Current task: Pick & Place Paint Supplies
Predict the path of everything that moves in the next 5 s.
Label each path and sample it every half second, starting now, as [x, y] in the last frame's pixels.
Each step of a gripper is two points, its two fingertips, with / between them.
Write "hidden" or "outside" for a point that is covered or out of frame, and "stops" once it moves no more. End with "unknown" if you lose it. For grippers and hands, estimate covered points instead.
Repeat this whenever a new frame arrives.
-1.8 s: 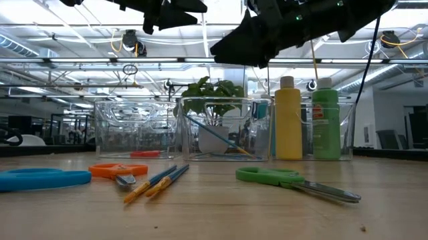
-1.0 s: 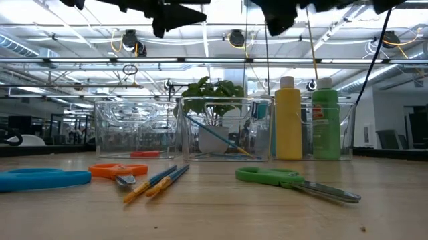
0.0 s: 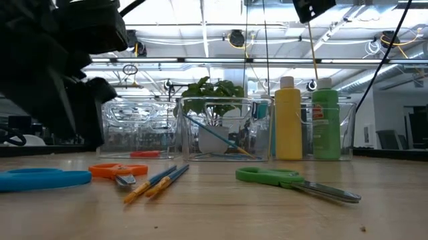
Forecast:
blue-handled scissors: [13, 181] [35, 177] [57, 174] [65, 173] [68, 172] [68, 172] [68, 172] [66, 172] [64, 172] [63, 167] [84, 124]
orange-handled scissors: [119, 173] [126, 170] [132, 167] [136, 165] stops
narrow blue paintbrush: [149, 184] [152, 184] [154, 185] [182, 185] [211, 186] [224, 186] stops
wide blue paintbrush: [167, 181] [167, 181] [168, 181] [201, 182] [233, 182] [241, 181] stops
robot's left gripper: [101, 144]/[73, 135] [94, 175]/[72, 175] [94, 176]/[79, 180] [116, 169]/[109, 172] [137, 138]/[120, 136] [105, 146]/[96, 126] [99, 148]/[106, 124] [86, 187]/[101, 171] [64, 196]/[75, 189] [56, 195]/[56, 195] [113, 109]/[113, 108]

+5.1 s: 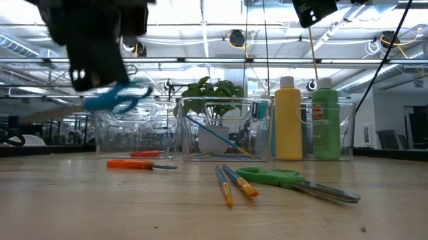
blue-handled scissors: [97, 105] [150, 49] [165, 53] [156, 72] [146, 92] [144, 107] [144, 121] [143, 135] [146, 138] [150, 146] [151, 151]
robot's left gripper: [127, 84]/[127, 84] [163, 32]/[163, 32] [173, 41]/[173, 41] [168, 69]/[168, 69] [156, 86]/[156, 86] [154, 110]/[154, 110] [157, 126]/[157, 126] [156, 128]/[156, 128] [155, 128]/[157, 128] [150, 126]/[160, 127] [155, 111]/[166, 109]

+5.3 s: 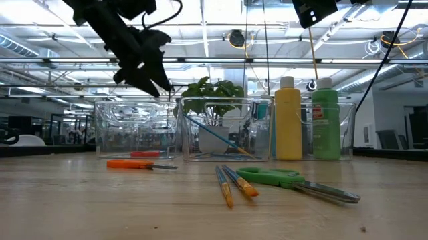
green-handled scissors: [292, 182] [292, 182] [292, 182] [292, 182] [317, 182] [360, 181] [368, 181] [372, 183] [376, 185] [372, 186] [372, 184]
robot's left gripper: [160, 97]/[171, 90] [163, 88]/[171, 78] [158, 74]/[160, 56] [157, 70]/[159, 53] [160, 67]/[162, 50] [162, 66]/[165, 48] [162, 66]/[166, 49] [164, 66]/[169, 51] [164, 66]/[169, 51] [170, 59]/[177, 43] [174, 54]/[183, 38]
robot's right gripper: outside/[294, 13] [311, 3]/[283, 24] [307, 8]/[279, 28] [276, 65]/[250, 74] [268, 189]/[245, 177] [342, 188]/[310, 179] [325, 110]/[292, 124] outside [418, 158]/[380, 162] [382, 203]/[331, 197] outside/[340, 234]

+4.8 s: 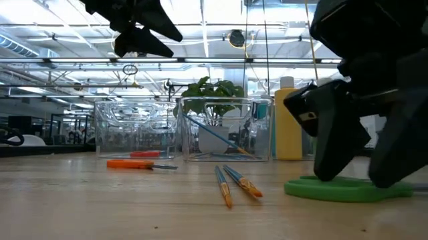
green-handled scissors: [362, 189] [385, 176] [396, 172] [396, 172] [392, 172] [381, 170] [339, 69] [332, 11] hidden hidden [356, 2]
robot's left gripper: [174, 55]/[182, 39] [175, 58]/[184, 42] [175, 63]/[185, 49] [177, 67]/[187, 54] [180, 68]/[190, 55] [180, 68]/[190, 55] [181, 67]/[192, 54] [228, 29]/[232, 6] outside outside outside
robot's right gripper: outside/[328, 237] [376, 206]/[347, 195] [375, 172]/[351, 168] [366, 187]/[352, 181] [374, 214]/[362, 207] [368, 208]/[368, 208] [311, 43]/[311, 43] outside outside outside outside

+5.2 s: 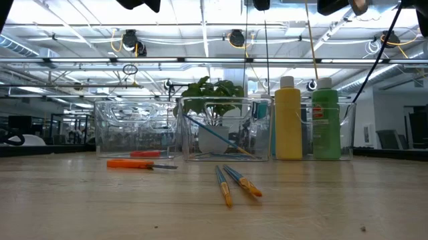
green-handled scissors: [356, 2] hidden [145, 68] [141, 103] [136, 128] [140, 147] [142, 151] stops
red-handled scissors: [146, 154] [146, 154] [146, 154] [146, 154] [137, 154] [131, 152] stops
robot's left gripper: outside outside [174, 14]/[174, 13] [145, 91]/[146, 90] [150, 114]/[152, 113] [150, 115]/[153, 114] [168, 86]/[175, 76] [182, 16]/outside [133, 130]/[107, 135] [120, 167]/[104, 174] [112, 172]/[105, 174]
robot's right gripper: outside outside outside outside outside/[293, 0] stops

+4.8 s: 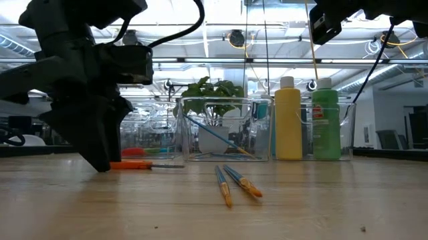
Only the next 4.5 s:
orange-handled scissors: [135, 165] [132, 165] [133, 165] [149, 92] [152, 41] [139, 32] [92, 1] [105, 6] [126, 28] [127, 35]
robot's left gripper: [113, 171]/[102, 175] [112, 172]/[109, 173] [116, 170]/[115, 170] [139, 98]/[138, 97] [156, 10]/[156, 9] [137, 37]/[137, 36] outside outside [123, 19]/[122, 17] [126, 30]/[126, 30]

